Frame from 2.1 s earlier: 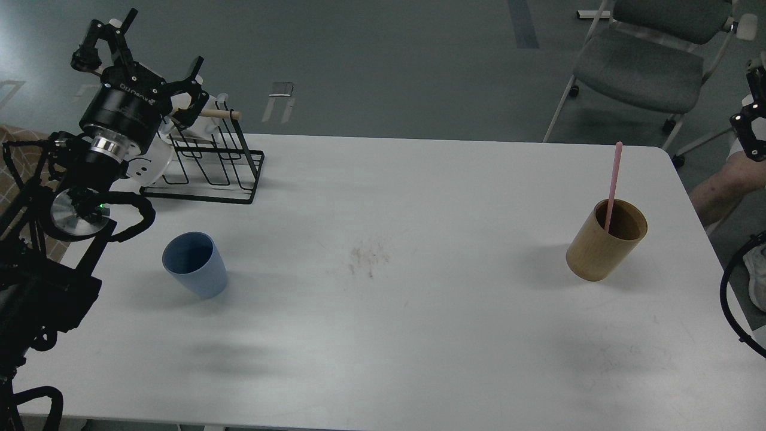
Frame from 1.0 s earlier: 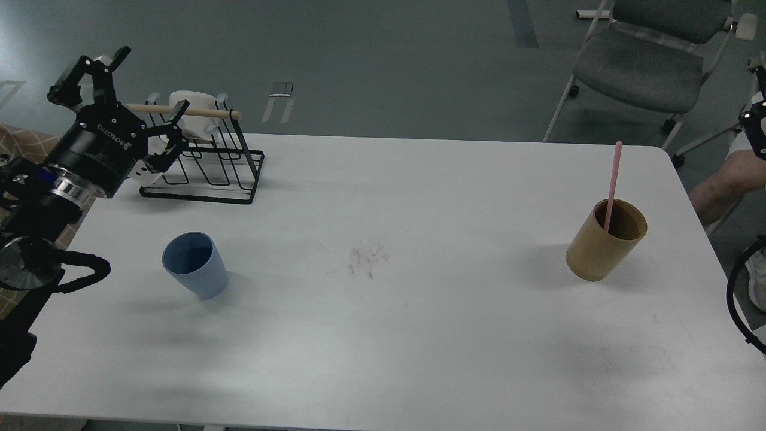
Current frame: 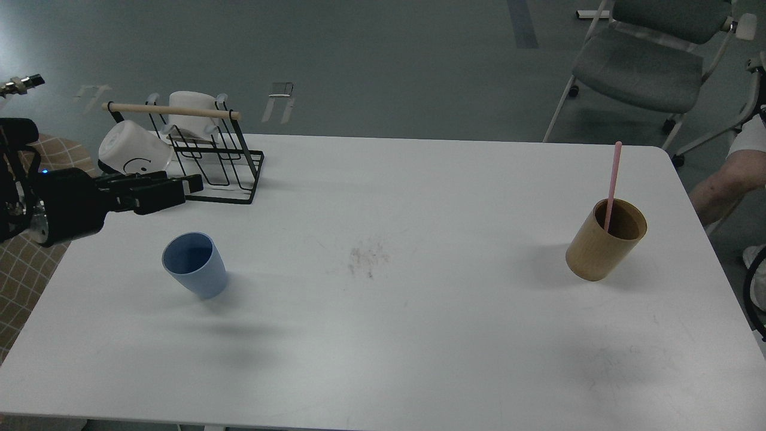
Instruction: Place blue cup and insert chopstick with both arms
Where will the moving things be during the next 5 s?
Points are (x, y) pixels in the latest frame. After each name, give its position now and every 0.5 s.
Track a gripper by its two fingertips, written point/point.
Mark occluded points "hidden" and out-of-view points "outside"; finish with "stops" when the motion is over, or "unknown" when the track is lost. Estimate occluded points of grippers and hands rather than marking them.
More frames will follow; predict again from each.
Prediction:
blue cup: (195, 265) (195, 265) (195, 265) (193, 266) (203, 254) (283, 217) (363, 233) (377, 245) (379, 251) (385, 253) (385, 253)
left gripper: (191, 178)/(201, 183) (196, 227)/(211, 237) (204, 246)/(226, 268) (202, 251)/(223, 274) (203, 239)/(222, 258) (275, 208)/(300, 226) (353, 226)/(380, 246) (367, 237)/(395, 259) (370, 242)/(397, 265) (396, 204)/(412, 239) (379, 70)/(388, 73)

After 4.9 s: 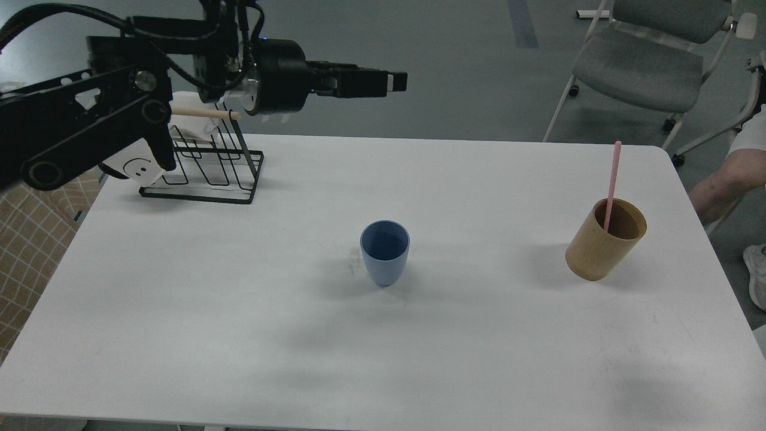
pink chopstick: (610, 204) (610, 204) (610, 204) (610, 204) (610, 204) (610, 204) (611, 204) (613, 204) (614, 204) (612, 201) (629, 167)
left gripper: (402, 79)/(407, 83) (192, 0)/(235, 0) (120, 0)/(209, 5) (124, 0)/(218, 12) (135, 0)/(229, 20) (144, 0)/(238, 26) (148, 0)/(241, 28) (148, 0)/(242, 28) (150, 0)/(243, 23) (148, 0)/(242, 22) (140, 0)/(234, 19)
right gripper: outside outside outside outside outside (607, 173)/(631, 171) (602, 176)/(625, 175) (600, 177)/(624, 175) (613, 178)/(624, 177) (610, 178)/(622, 177) (630, 146)/(641, 144)

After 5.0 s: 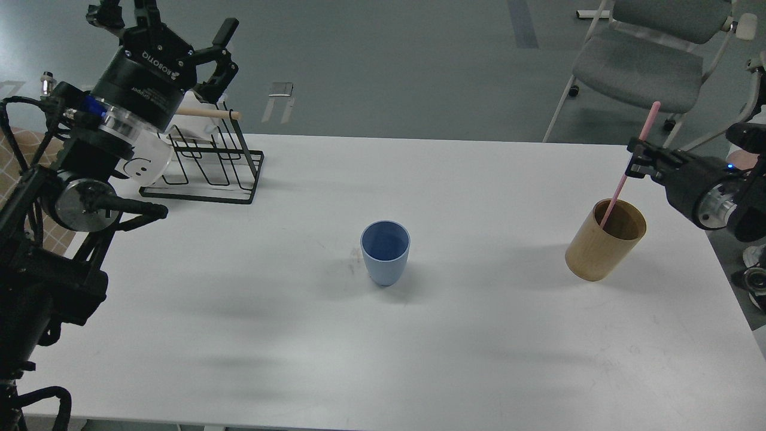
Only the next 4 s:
pink chopstick: (630, 166) (520, 159) (410, 151) (378, 178) (376, 191) (369, 201) (364, 206) stops
left gripper: (140, 0)/(233, 19) (139, 0)/(232, 19) (139, 0)/(231, 19) (136, 0)/(229, 23) (131, 0)/(224, 25) (127, 0)/(220, 24) (122, 0)/(215, 22) (116, 0)/(210, 18) (108, 0)/(201, 13)
right gripper: (631, 145)/(642, 144) (517, 135)/(529, 134) (403, 126)/(416, 123) (369, 154)/(382, 150) (366, 168)/(380, 162) (373, 145)/(402, 135) (474, 30)/(528, 27) (600, 11)/(663, 0) (630, 34)/(706, 0)

